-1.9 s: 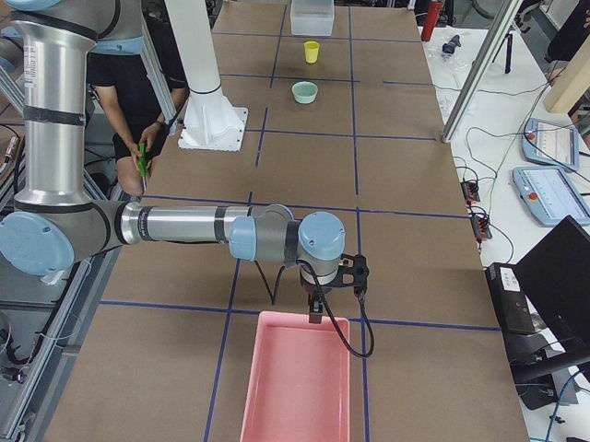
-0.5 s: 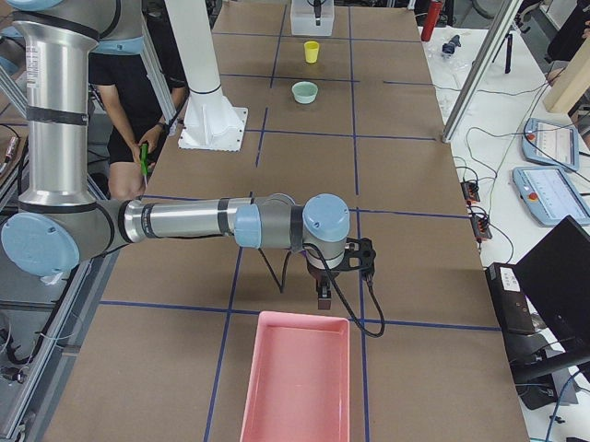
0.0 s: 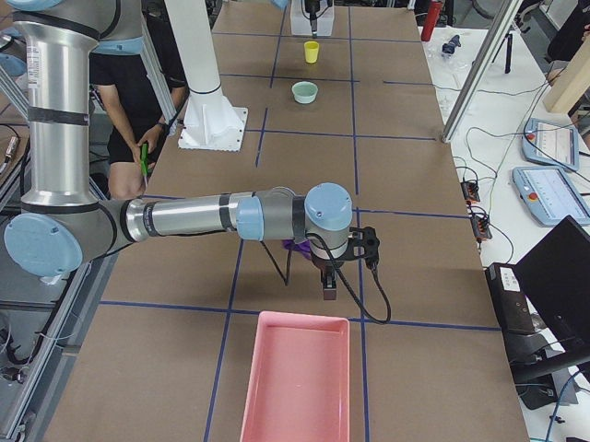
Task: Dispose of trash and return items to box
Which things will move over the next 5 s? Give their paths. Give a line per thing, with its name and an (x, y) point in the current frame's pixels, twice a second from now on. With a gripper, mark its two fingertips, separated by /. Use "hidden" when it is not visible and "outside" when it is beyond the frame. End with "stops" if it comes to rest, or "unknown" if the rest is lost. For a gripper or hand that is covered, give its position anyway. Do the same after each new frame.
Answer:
yellow cup: (312, 52) (312, 52) (311, 51) (311, 51) (314, 44) (318, 33) hidden hidden hidden hidden hidden
purple cloth: (298, 237) (298, 237) (298, 237) (298, 237) (298, 237) (298, 237) (298, 237) (298, 237) (301, 240) (303, 243) (306, 247)
robot's left gripper: (313, 37)/(314, 43) (310, 48)/(311, 53) (310, 51)/(311, 55) (311, 53)/(311, 53) (312, 43)/(312, 43) (321, 29)/(321, 29) (335, 4)/(335, 5) outside outside outside outside
robot's right gripper: (328, 260)/(330, 293) (329, 258)/(332, 291) (330, 257)/(332, 290) (330, 255)/(332, 288) (328, 248)/(328, 279) (325, 232)/(322, 259) (313, 217)/(307, 242) (298, 213)/(292, 235) (290, 222)/(285, 240) (289, 233)/(289, 235) (303, 236)/(302, 238)

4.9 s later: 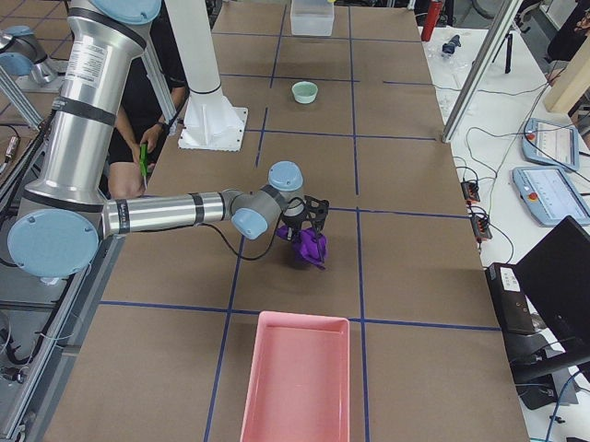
purple cloth: (305, 245) (313, 258) (322, 272) (325, 289) (323, 310) (307, 347) (298, 370) (299, 385) stops
robot's left gripper: outside (318, 12)/(318, 12) (315, 18)/(314, 18) (316, 17)/(314, 20) (328, 6)/(323, 14) (334, 8)/(331, 15) (327, 28)/(325, 33) (321, 46)/(320, 51) (314, 60)/(315, 65) (313, 68)/(313, 75) (308, 81)/(309, 90)
robot's right gripper: (300, 235)/(300, 237) (314, 241)/(314, 243) (319, 258)/(319, 261) (319, 274)/(319, 277) (316, 295)/(317, 298) (301, 336)/(302, 339) (287, 368)/(287, 373) (304, 324)/(300, 353) (326, 270)/(321, 302) (331, 256)/(328, 287) (333, 251)/(332, 281)

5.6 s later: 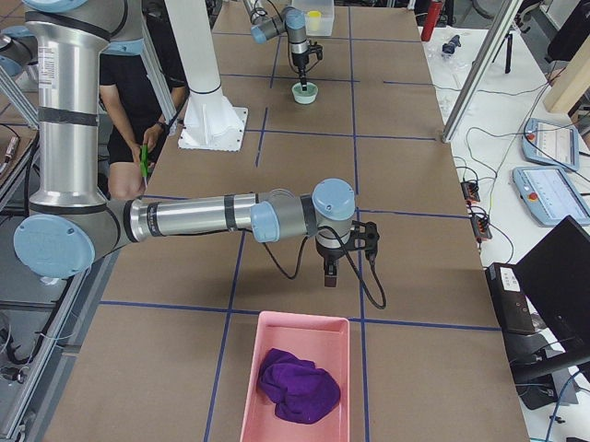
pale green bowl: (304, 92) (314, 76) (323, 60) (331, 43) (336, 21) (333, 10) (325, 6) (316, 1) (315, 8) stops
robot's left gripper: (304, 87)/(305, 94) (304, 88)/(304, 88) (315, 67)/(315, 67) (331, 41)/(331, 41) (338, 18)/(338, 18) outside outside outside outside outside outside
robot's right gripper: (332, 251)/(331, 282) (331, 251)/(330, 281) (332, 251)/(331, 281) (327, 264)/(328, 295) (327, 269)/(326, 301) (326, 265)/(325, 297) (328, 264)/(326, 296) (328, 262)/(326, 294) (328, 262)/(327, 294) stops

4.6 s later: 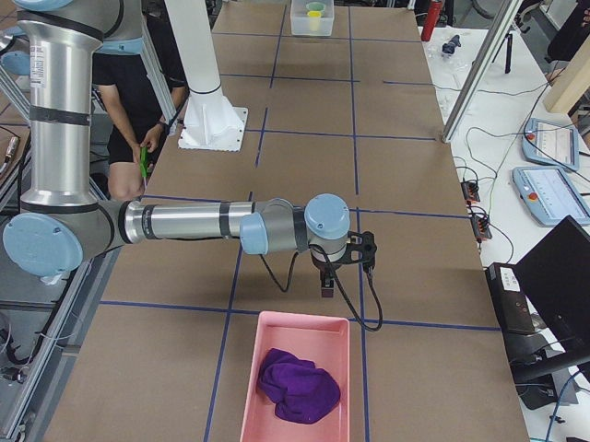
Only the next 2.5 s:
robot's right gripper: (329, 257)/(328, 290) (328, 258)/(328, 290) (328, 260)/(327, 292) (327, 263)/(325, 295) (326, 269)/(325, 301) (326, 271)/(325, 304)

